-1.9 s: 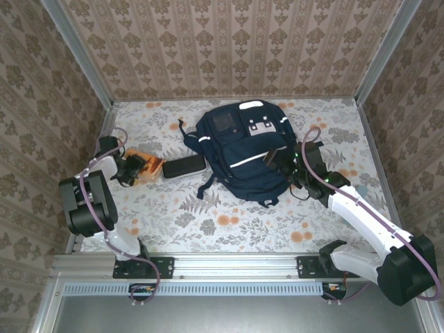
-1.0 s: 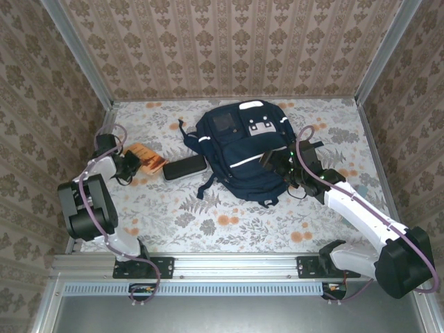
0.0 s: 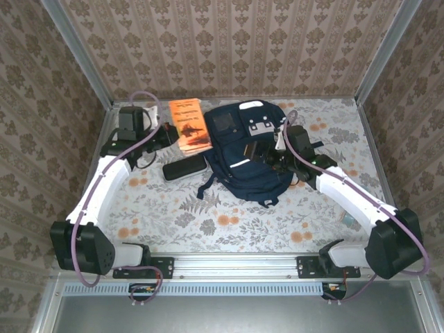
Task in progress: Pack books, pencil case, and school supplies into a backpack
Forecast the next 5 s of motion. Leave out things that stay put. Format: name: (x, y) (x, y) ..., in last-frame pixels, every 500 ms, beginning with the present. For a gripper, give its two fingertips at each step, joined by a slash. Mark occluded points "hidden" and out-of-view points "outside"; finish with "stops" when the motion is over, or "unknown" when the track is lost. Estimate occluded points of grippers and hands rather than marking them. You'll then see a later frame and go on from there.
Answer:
orange book: (190, 126) (211, 134) (231, 142) (241, 144) (236, 142) (233, 137) (230, 131) (231, 129) (268, 133) (293, 143) (313, 153)
left gripper: (178, 133)/(177, 138) (196, 136)/(190, 145) (214, 139)/(203, 152) (225, 135)/(214, 152) (229, 128)/(220, 144) (226, 124)/(221, 136) (223, 121)/(219, 133) (221, 119)/(217, 135) (235, 136)/(230, 143) (250, 154)/(246, 158) (266, 171)/(262, 174)
right gripper: (246, 150)/(252, 153) (244, 151)/(249, 155) (242, 152)/(247, 157) (239, 149)/(245, 157) (235, 147)/(244, 156) (241, 140)/(248, 159) (238, 135)/(244, 156) (238, 136)/(244, 153) (273, 142)/(276, 150) (294, 151)/(297, 157) (311, 160)/(314, 166)

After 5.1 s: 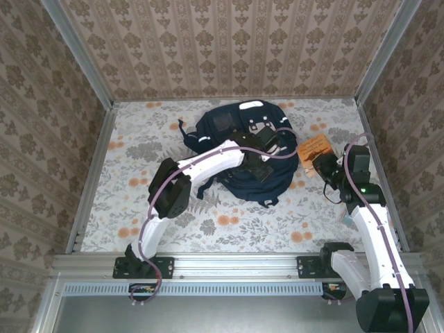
orange book: (317, 155) (318, 157) (320, 160) (299, 159) (279, 157) (267, 155) hidden hidden (264, 141) hidden hidden
left gripper: (269, 175)/(266, 178) (266, 168)/(262, 171) (262, 162)/(259, 164) (260, 155)/(257, 158) (259, 148)/(255, 151) (258, 148)/(255, 151) (257, 148)/(254, 151) (256, 145)/(252, 147) (252, 141)/(248, 144) (234, 137)/(230, 141) (220, 153)/(215, 158)
right gripper: (314, 162)/(317, 168) (315, 164)/(318, 170) (316, 166)/(319, 172) (301, 163)/(305, 172) (287, 160)/(291, 171) (270, 159)/(277, 171) (265, 158)/(271, 169) (281, 164)/(285, 171) (289, 168)/(293, 173) (269, 167)/(273, 172) (243, 173)/(248, 175)

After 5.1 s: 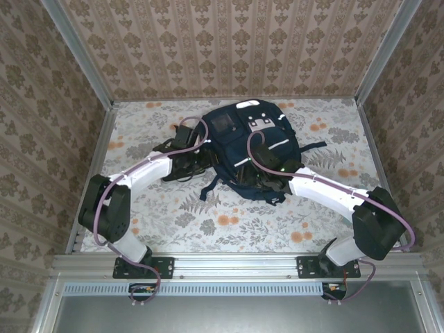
left gripper: (217, 157)/(212, 162) (222, 162)/(213, 171) (223, 164)/(215, 172) (221, 163)/(217, 169) (221, 161)/(217, 167) stops
right gripper: (238, 174)/(243, 176) (238, 174)/(243, 176) (236, 174)/(241, 176) (231, 175)/(236, 177) (226, 175)/(230, 179) (220, 175)/(225, 180) (220, 175)/(224, 182) (220, 176)/(225, 184) (223, 179)/(227, 185) (221, 177)/(225, 182) (220, 174)/(224, 178)

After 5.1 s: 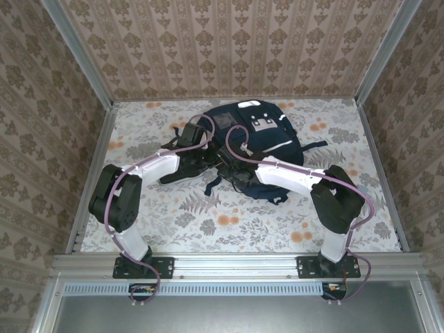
navy backpack: (252, 149) (252, 149) (252, 149) (252, 149) (250, 146) (247, 145) (242, 145) (240, 146) stops
left gripper: (222, 158)/(218, 164) (222, 158)/(218, 164) (222, 159)/(218, 164) (222, 159)/(219, 164) (217, 149)/(214, 153) (213, 146)/(209, 152) (212, 154)/(203, 165) (213, 162)/(203, 173) (211, 164)/(207, 170) (211, 162)/(207, 167) (217, 163)/(209, 172)
right gripper: (219, 173)/(223, 177) (221, 175)/(225, 179) (223, 177)/(227, 180) (224, 178)/(228, 182) (235, 185)/(240, 188) (237, 187)/(241, 190) (225, 181)/(229, 185) (220, 179)/(223, 183) (228, 184)/(231, 187) (253, 184)/(257, 187) (248, 183)/(252, 186)

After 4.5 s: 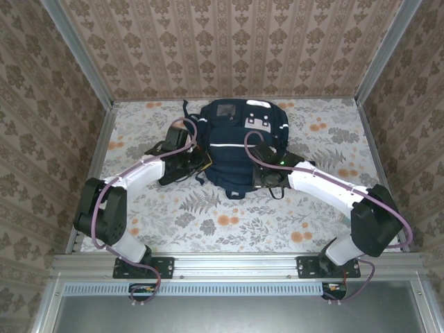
left gripper: (211, 162)/(207, 166) (217, 163)/(209, 172) (222, 164)/(211, 177) (226, 166)/(213, 181) (221, 171)/(215, 178) (217, 172)/(213, 177) (215, 173)/(212, 177) (222, 174)/(219, 179) (233, 166)/(227, 168) (257, 171)/(250, 173) (265, 172)/(259, 175)
right gripper: (253, 184)/(257, 187) (248, 183)/(252, 186) (242, 183)/(247, 186) (238, 182)/(243, 185) (248, 184)/(252, 186) (261, 176)/(264, 178) (271, 165)/(274, 168) (280, 158)/(282, 162) (286, 149)/(289, 154) (286, 153)/(291, 157) (288, 154)/(293, 158)

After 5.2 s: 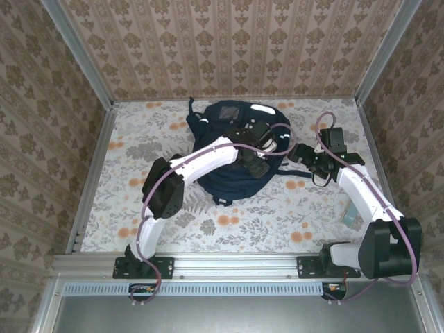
navy backpack: (240, 148) (237, 145) (234, 144) (233, 144) (232, 144) (231, 145) (229, 148) (228, 149) (228, 149) (228, 148) (234, 147)
left gripper: (266, 172)/(261, 175) (259, 172)/(255, 175) (249, 170)/(245, 173) (246, 171)/(242, 173) (246, 171)/(241, 173) (244, 172)/(239, 174) (239, 176)/(234, 178) (237, 176)/(233, 178) (240, 174)/(235, 177) (242, 173)/(238, 175) (250, 159)/(243, 162)
right gripper: (289, 154)/(293, 158) (284, 152)/(288, 156) (273, 141)/(277, 146) (267, 137)/(271, 143) (266, 137)/(271, 144) (265, 138)/(269, 144) (261, 139)/(266, 145) (259, 141)/(263, 147) (258, 144)/(262, 150) (257, 146)/(260, 153) (271, 146)/(279, 149)

